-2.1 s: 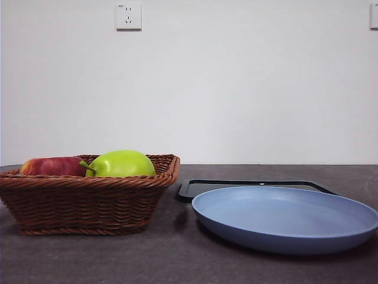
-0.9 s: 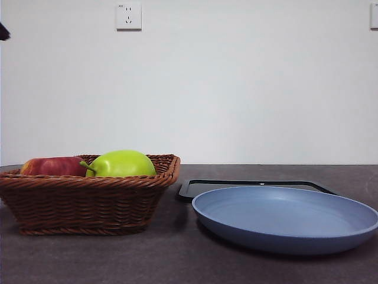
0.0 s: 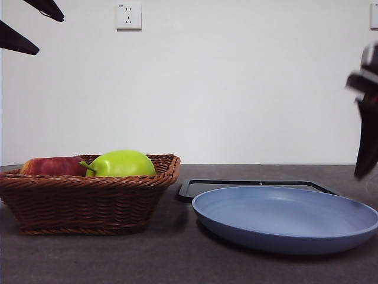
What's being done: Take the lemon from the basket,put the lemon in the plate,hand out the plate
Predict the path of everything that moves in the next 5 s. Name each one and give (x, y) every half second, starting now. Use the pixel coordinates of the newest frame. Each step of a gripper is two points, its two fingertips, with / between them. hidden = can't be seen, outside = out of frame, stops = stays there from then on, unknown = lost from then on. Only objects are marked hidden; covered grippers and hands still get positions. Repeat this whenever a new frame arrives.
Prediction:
blue plate: (286, 220) (284, 218) (290, 165) (299, 121) (303, 104) (295, 115) (274, 143) (273, 145) (270, 147) (259, 144) (251, 171)
yellow lemon: hidden hidden hidden hidden hidden hidden (187, 34) (253, 119) (258, 125) (258, 132) (251, 162)
left gripper: (38, 52)/(63, 20) (39, 52)/(64, 19) (50, 55)/(81, 20) (81, 113)/(115, 98) (99, 166)/(133, 162) (97, 166)/(125, 162) outside (225, 114)/(281, 109) (228, 112)/(285, 101) outside outside
right gripper: (357, 178)/(377, 188) (353, 217)/(363, 225) (360, 159)/(370, 168) (372, 116)/(377, 124) (377, 99)/(377, 108) (370, 110)/(373, 119) (349, 140)/(358, 148) (350, 142)/(359, 150) (343, 143)/(351, 150) (315, 141)/(321, 145) (300, 166)/(305, 169)

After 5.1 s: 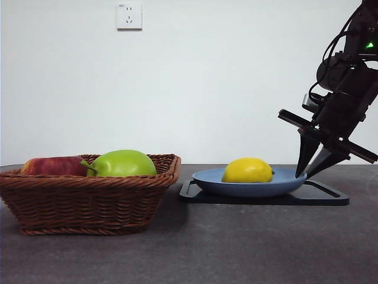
right gripper: (297, 176)/(303, 180) (300, 123)/(314, 130) (314, 44)/(318, 45) outside outside outside outside outside outside outside outside

